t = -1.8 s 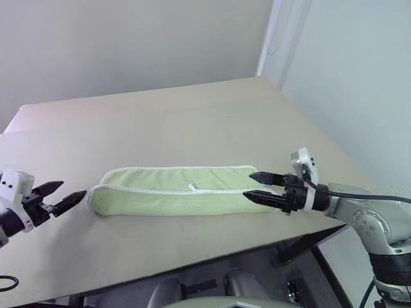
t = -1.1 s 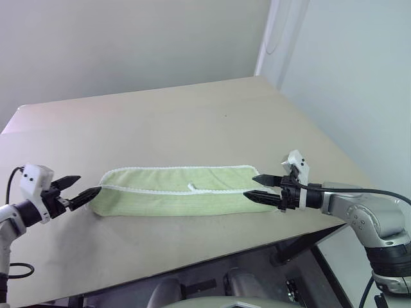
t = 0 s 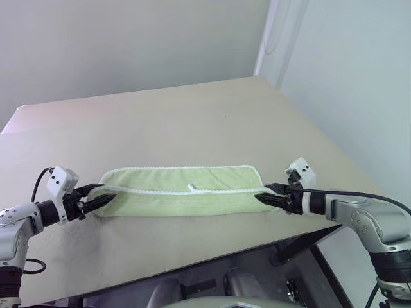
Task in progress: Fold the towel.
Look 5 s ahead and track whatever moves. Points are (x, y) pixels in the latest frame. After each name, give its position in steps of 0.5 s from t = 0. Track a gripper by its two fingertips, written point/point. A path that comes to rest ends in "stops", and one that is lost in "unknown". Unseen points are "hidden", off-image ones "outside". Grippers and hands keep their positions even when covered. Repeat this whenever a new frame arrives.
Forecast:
light green towel: (182, 191) (183, 184) (182, 160) (177, 126) (170, 154) (169, 189) (172, 190) stops
left gripper: (105, 185)/(116, 194) (107, 169)/(113, 174) (103, 138)/(105, 139) (90, 97)/(92, 98) (80, 136)/(82, 137) (77, 178)/(79, 180) (91, 172)/(93, 173) (110, 169)/(115, 176) (129, 170)/(137, 182) (148, 170)/(160, 189) (153, 168)/(164, 189)
right gripper: (265, 185)/(254, 196) (264, 167)/(258, 172) (266, 135)/(264, 135) (265, 95)/(263, 96) (264, 126)/(259, 130) (266, 180)/(261, 185) (254, 175)/(250, 178) (252, 182)/(249, 181) (254, 196)/(250, 190) (256, 210)/(252, 198) (251, 208)/(245, 191)

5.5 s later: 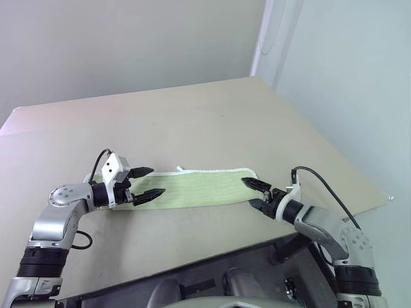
light green towel: (173, 189) (190, 187) (234, 183) (225, 184) (216, 186) (213, 186) (211, 186) (211, 186) (212, 186) (212, 187) (197, 189)
left gripper: (154, 169)/(166, 190) (154, 168)/(165, 187) (152, 165)/(164, 184) (151, 164)/(163, 183) (149, 163)/(162, 183) (148, 162)/(161, 181) (142, 168)/(156, 184) (146, 183)/(155, 188) (160, 187)/(165, 185) (169, 189)/(173, 188) (153, 191)/(157, 191)
right gripper: (249, 201)/(241, 178) (266, 188)/(262, 179) (306, 171)/(304, 170) (273, 177)/(268, 180) (240, 183)/(231, 191) (230, 170)/(219, 177) (231, 163)/(218, 171) (236, 154)/(219, 160) (243, 147)/(224, 148) (246, 150)/(227, 149) (247, 152)/(228, 152)

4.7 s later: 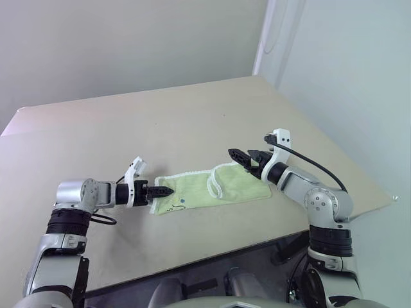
light green towel: (211, 187) (188, 189) (169, 197) (185, 192) (197, 189) (200, 189) stops
left gripper: (171, 191)/(174, 191) (142, 191)/(145, 191) (128, 198)/(131, 198) (166, 182)/(169, 182) (203, 175)/(206, 174) (213, 174)/(216, 173) (207, 176)/(215, 176) (178, 151)/(187, 167) (190, 178)/(197, 203) (179, 177)/(186, 202) (155, 169)/(162, 191)
right gripper: (247, 151)/(228, 150) (247, 152)/(227, 153) (241, 158)/(223, 161) (250, 157)/(232, 157) (258, 159)/(239, 157) (261, 159)/(241, 157) (259, 158)/(240, 155) (224, 149)/(207, 159) (220, 171)/(200, 188) (218, 170)/(201, 189) (216, 151)/(202, 169)

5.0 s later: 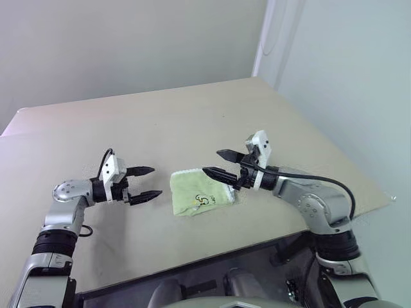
light green towel: (201, 191) (201, 191) (202, 191) (202, 191) (196, 180) (243, 119) (247, 165) stops
left gripper: (155, 169)/(162, 191) (162, 173)/(168, 197) (164, 175)/(170, 199) (166, 167)/(173, 191) (166, 168)/(173, 192) (167, 169)/(175, 192) (166, 168)/(173, 191) (165, 169)/(172, 193) (164, 173)/(171, 196) (160, 169)/(168, 192) (160, 167)/(168, 189)
right gripper: (216, 151)/(202, 169) (209, 190)/(207, 220) (209, 186)/(208, 215) (207, 189)/(209, 209) (207, 181)/(205, 184) (250, 117)/(249, 121) (253, 173)/(251, 176) (261, 144)/(245, 160) (245, 150)/(227, 160) (243, 145)/(225, 156) (249, 148)/(235, 162)

